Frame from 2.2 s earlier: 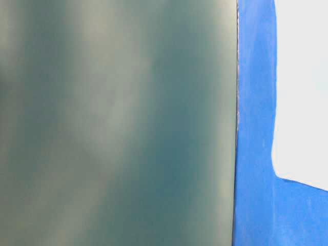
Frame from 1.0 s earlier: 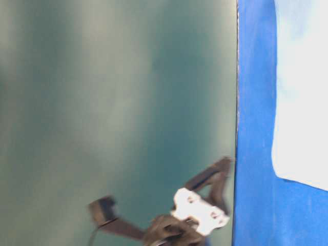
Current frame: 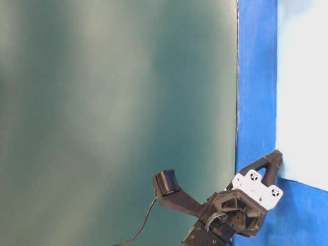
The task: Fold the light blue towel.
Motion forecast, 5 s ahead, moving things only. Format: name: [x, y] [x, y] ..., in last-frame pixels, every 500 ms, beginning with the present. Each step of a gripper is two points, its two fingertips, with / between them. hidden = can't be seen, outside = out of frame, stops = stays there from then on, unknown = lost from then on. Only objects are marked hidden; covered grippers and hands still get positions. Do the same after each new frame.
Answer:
light blue towel: [303, 92] [293, 93] [306, 94] [318, 104] [326, 138] [326, 138] [326, 136] [326, 134] [326, 121] [326, 106] [325, 97]
left gripper: [280, 153]/[277, 151] [254, 150]/[250, 148] [285, 160]/[281, 156] [314, 173]/[310, 168] [327, 197]/[327, 190] [326, 193]/[324, 185] [313, 181]/[302, 174] [301, 168]/[280, 163] [310, 163]/[296, 159] [325, 161]/[322, 157] [327, 172]/[327, 168]

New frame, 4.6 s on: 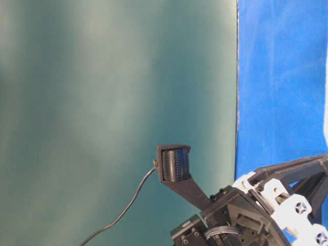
light blue towel: [326, 103] [324, 95] [271, 101] [252, 98] [238, 75] [254, 58] [269, 53] [282, 50] [295, 47] [296, 60] [297, 73]
left gripper: [327, 160]/[327, 156] [327, 175]/[327, 172] [211, 155]/[207, 152] [179, 154]/[174, 150] [179, 109]/[174, 104] [199, 46]/[192, 39] [239, 39]/[233, 33] [283, 48]/[280, 44] [327, 57]/[327, 54] [315, 108]/[306, 98] [302, 159]/[285, 143]
right gripper: outside outside outside outside [173, 26]/[174, 23] [174, 68]/[175, 65] [184, 80]/[186, 77] [197, 80]/[198, 77] [209, 80]/[211, 77] [208, 79]/[210, 76] [207, 78]/[209, 75]

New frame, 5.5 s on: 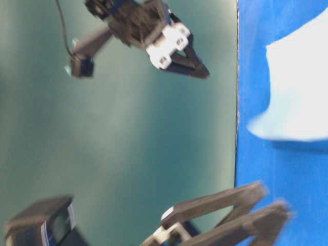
light blue towel: [299, 86] [299, 85] [300, 85] [300, 85] [300, 85] [300, 85] [298, 85] [285, 79] [279, 79] [288, 72] [300, 65]
left gripper: [289, 210]/[263, 188] [224, 218]/[209, 206] [174, 217]/[167, 213] [187, 179]/[180, 175] [234, 154]/[229, 151] [282, 129]/[277, 126] [277, 130]/[274, 127] [243, 125]/[239, 122] [235, 125]/[231, 122] [267, 119]/[262, 115] [300, 115]/[295, 111]
right gripper: [206, 76]/[208, 74] outside outside [195, 13]/[198, 10] [235, 36]/[238, 30] [275, 59]/[278, 51] [273, 62]/[275, 58] [240, 54]/[242, 51] [231, 52]/[233, 49] [256, 26]/[259, 23] [276, 5]/[280, 2]

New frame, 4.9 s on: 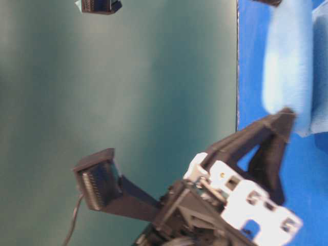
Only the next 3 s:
light blue towel: [296, 66] [314, 63] stops
left gripper: [293, 114]/[287, 110] [327, 120]/[327, 116] [327, 130]/[315, 120] [327, 142]/[296, 127] outside outside outside

